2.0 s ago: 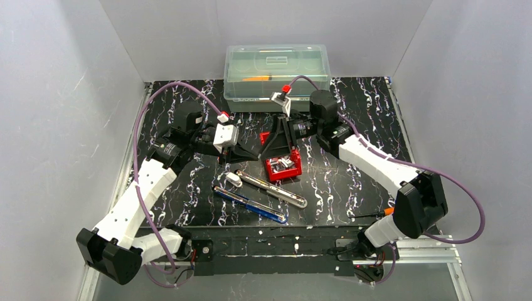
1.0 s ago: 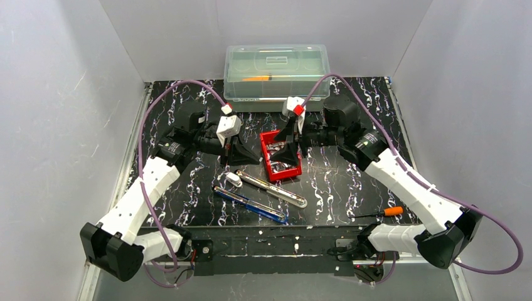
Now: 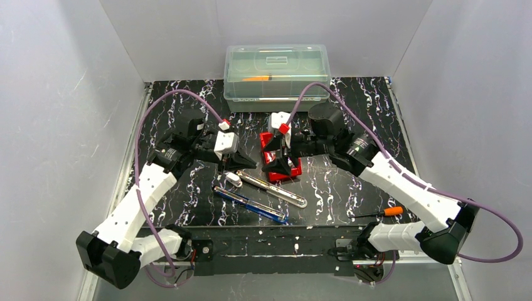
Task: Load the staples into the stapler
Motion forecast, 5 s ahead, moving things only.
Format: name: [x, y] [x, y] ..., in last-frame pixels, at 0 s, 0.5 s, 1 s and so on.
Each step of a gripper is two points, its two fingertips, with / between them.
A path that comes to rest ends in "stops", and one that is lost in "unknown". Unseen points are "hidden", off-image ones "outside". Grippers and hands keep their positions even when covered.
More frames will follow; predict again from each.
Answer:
left gripper: [256, 166]/[256, 164] [255, 162]/[255, 159] [254, 158]/[254, 155] [254, 159]/[254, 155] [253, 160]/[253, 156] [253, 160]/[253, 156] [253, 160]/[253, 156] [255, 157]/[254, 149] [261, 150]/[258, 132] [266, 153]/[265, 129] [259, 158]/[265, 123]
right gripper: [263, 150]/[263, 170] [270, 150]/[273, 161] [277, 150]/[284, 152] [278, 156]/[284, 156] [278, 162]/[283, 162] [278, 164]/[283, 164] [278, 165]/[283, 165] [282, 159]/[286, 161] [289, 147]/[293, 153] [292, 141]/[297, 149] [288, 142]/[294, 149]

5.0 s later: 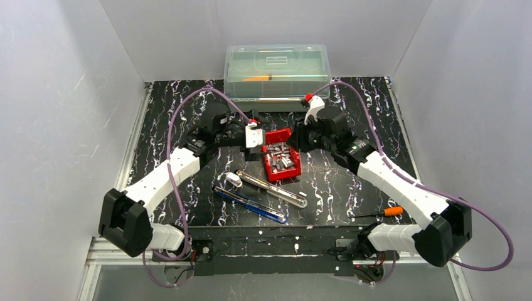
silver metal stapler: [272, 189] [272, 189] [269, 189] [264, 186] [261, 184] stops
small staple strip: [303, 194] [303, 194] hidden hidden hidden hidden hidden hidden hidden hidden [269, 197]
left gripper: [258, 158]/[265, 122] [260, 169]/[262, 138] [242, 182]/[251, 151] [240, 183]/[249, 152] [239, 183]/[249, 152] [236, 183]/[247, 151] [236, 183]/[247, 150] [238, 181]/[249, 149] [252, 170]/[262, 146] [256, 166]/[269, 144] [252, 169]/[270, 143]
right gripper: [288, 142]/[293, 149] [305, 177]/[309, 182] [303, 203]/[308, 207] [298, 200]/[302, 203] [298, 195]/[302, 198] [300, 196]/[304, 200] [301, 196]/[305, 200] [298, 193]/[302, 196] [281, 168]/[284, 171] [272, 156]/[274, 160] [270, 156]/[271, 160]

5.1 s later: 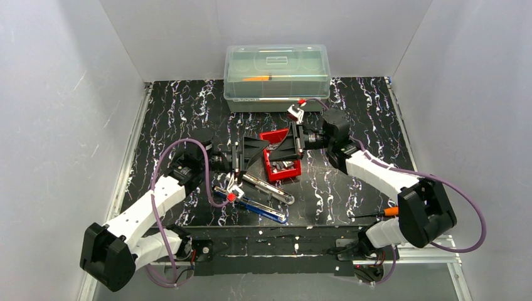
left gripper: [251, 169]/[270, 143] [243, 177]/[255, 150] [235, 185]/[240, 156] [226, 181]/[230, 159] [214, 177]/[219, 160] [208, 167]/[215, 146] [211, 167]/[221, 146] stops
right gripper: [269, 155]/[271, 160] [272, 169]/[276, 174] [274, 183]/[280, 188] [270, 190]/[276, 194] [265, 196]/[271, 198] [266, 202]/[272, 203] [264, 204]/[270, 205] [262, 204]/[268, 205] [262, 204]/[268, 205] [260, 201]/[266, 203] [259, 198]/[265, 200]

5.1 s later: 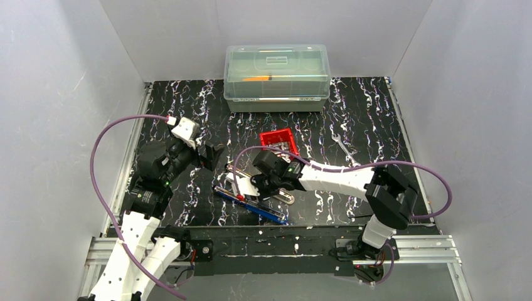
left gripper: [213, 170]/[225, 146] [213, 169]/[225, 146] [213, 169]/[224, 146] [213, 169]/[224, 146] [213, 169]/[225, 146] [213, 169]/[226, 146] [214, 170]/[227, 146] [216, 175]/[230, 155] [225, 177]/[227, 155] [234, 175]/[225, 147] [236, 177]/[228, 149]
right gripper: [258, 197]/[264, 200] [261, 199]/[267, 202] [262, 200]/[268, 202] [262, 200]/[268, 202] [261, 200]/[267, 202] [260, 200]/[266, 202] [260, 193]/[265, 196] [263, 181]/[268, 184] [272, 180]/[276, 183] [278, 187]/[282, 190] [279, 189]/[283, 192]

